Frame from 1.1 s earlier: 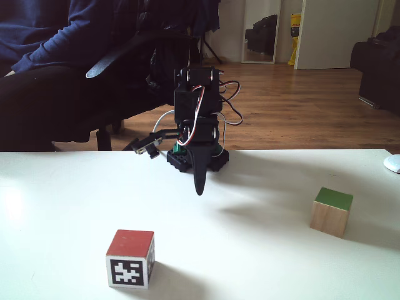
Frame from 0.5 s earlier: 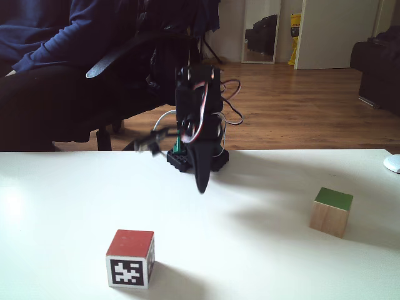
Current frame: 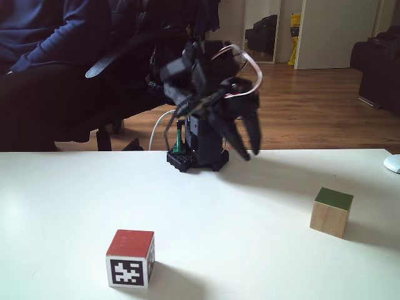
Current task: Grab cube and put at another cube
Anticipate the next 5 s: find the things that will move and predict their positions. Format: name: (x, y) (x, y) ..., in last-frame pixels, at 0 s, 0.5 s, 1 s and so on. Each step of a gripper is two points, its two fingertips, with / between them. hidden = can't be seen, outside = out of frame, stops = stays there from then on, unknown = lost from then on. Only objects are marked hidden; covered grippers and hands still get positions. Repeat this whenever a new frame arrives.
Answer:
wooden cube with green top: (331, 212) (331, 212) (331, 212) (331, 212) (329, 212) (324, 208) (278, 187) (185, 167) (154, 185) (124, 204) (124, 206)
gripper: (250, 160)/(254, 157) (276, 159)/(300, 154) (297, 189)/(339, 194) (309, 199)/(352, 207) (311, 209)/(354, 218) (317, 214)/(346, 221) (276, 191)/(301, 193) (175, 180)/(181, 179) (140, 191)/(135, 194) (125, 209)/(117, 217) (125, 210)/(117, 219)

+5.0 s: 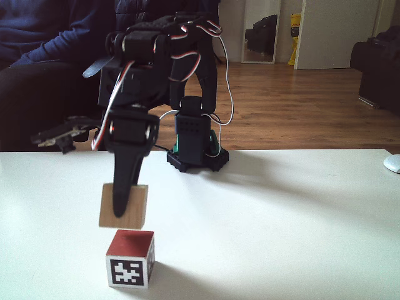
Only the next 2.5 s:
wooden cube with green top: (124, 206) (123, 217) (130, 222) stops
gripper: (125, 211)/(117, 219) (125, 222)/(116, 233) (133, 218)/(123, 235) (156, 191)/(152, 203) (205, 171)/(205, 170) (200, 196)/(200, 196)

